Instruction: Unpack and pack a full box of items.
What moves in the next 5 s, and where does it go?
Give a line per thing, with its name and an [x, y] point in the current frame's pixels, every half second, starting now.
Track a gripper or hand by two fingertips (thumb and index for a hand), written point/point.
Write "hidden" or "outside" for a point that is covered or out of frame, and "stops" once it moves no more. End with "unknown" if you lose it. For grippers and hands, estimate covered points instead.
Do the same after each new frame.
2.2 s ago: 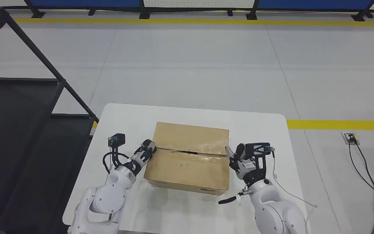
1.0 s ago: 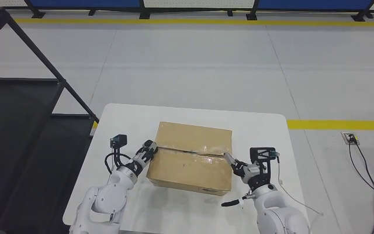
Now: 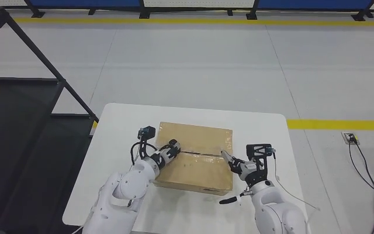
robot's left gripper: [179, 143]/[179, 143] [184, 145]/[184, 145] [182, 145]/[183, 145] [181, 145]/[182, 145] [183, 146]/[183, 146] [185, 144]/[186, 144] [179, 139]/[179, 139] [165, 139]/[165, 139] [167, 141]/[167, 141] stops
robot's right gripper: [220, 152]/[254, 150] [219, 151]/[252, 148] [222, 151]/[256, 149] [228, 150]/[262, 150] [232, 145]/[264, 148] [216, 138]/[249, 137] [195, 132]/[225, 130] [194, 138]/[224, 137] [204, 141]/[234, 143] [216, 135]/[251, 137] [230, 144]/[249, 145]

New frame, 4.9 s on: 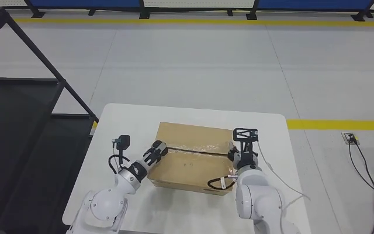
robot's left gripper: [165, 143]/[165, 143] [165, 144]/[165, 143] [162, 145]/[162, 145] [161, 143]/[161, 143] [155, 141]/[155, 141] [122, 137]/[122, 137] [114, 140]/[114, 139] [107, 147]/[104, 141] [109, 157]/[102, 145] stops
robot's right gripper: [228, 143]/[247, 144] [228, 145]/[249, 146] [219, 140]/[240, 139] [230, 154]/[248, 152] [229, 143]/[249, 144] [220, 144]/[221, 144] [221, 144]/[221, 144] [201, 143]/[201, 143] [178, 143]/[178, 143] [182, 146]/[183, 146] [210, 145]/[210, 145]

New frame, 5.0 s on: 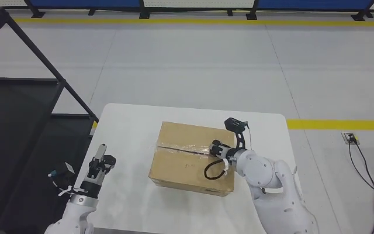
robot's left gripper: [109, 157]/[103, 145] [109, 157]/[103, 145] [109, 157]/[103, 145] [109, 157]/[103, 145] [109, 157]/[103, 145] [111, 157]/[104, 144] [135, 142]/[132, 126] [150, 136]/[149, 136] [154, 139]/[154, 139] [155, 142]/[155, 141] [158, 146]/[158, 145]
robot's right gripper: [210, 145]/[210, 145] [228, 145]/[228, 145] [243, 147]/[243, 147] [227, 146]/[227, 146] [216, 150]/[216, 150] [199, 147]/[199, 147] [194, 149]/[194, 149] [194, 151]/[195, 151] stops

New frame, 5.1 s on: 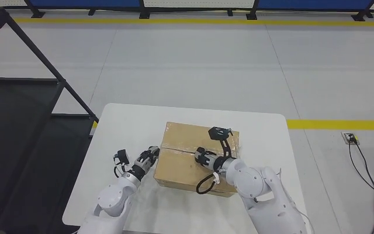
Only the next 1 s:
robot's left gripper: [157, 146]/[157, 146] [139, 143]/[139, 143] [140, 145]/[140, 145]
robot's right gripper: [195, 152]/[195, 152] [208, 153]/[208, 153] [241, 153]/[241, 153]

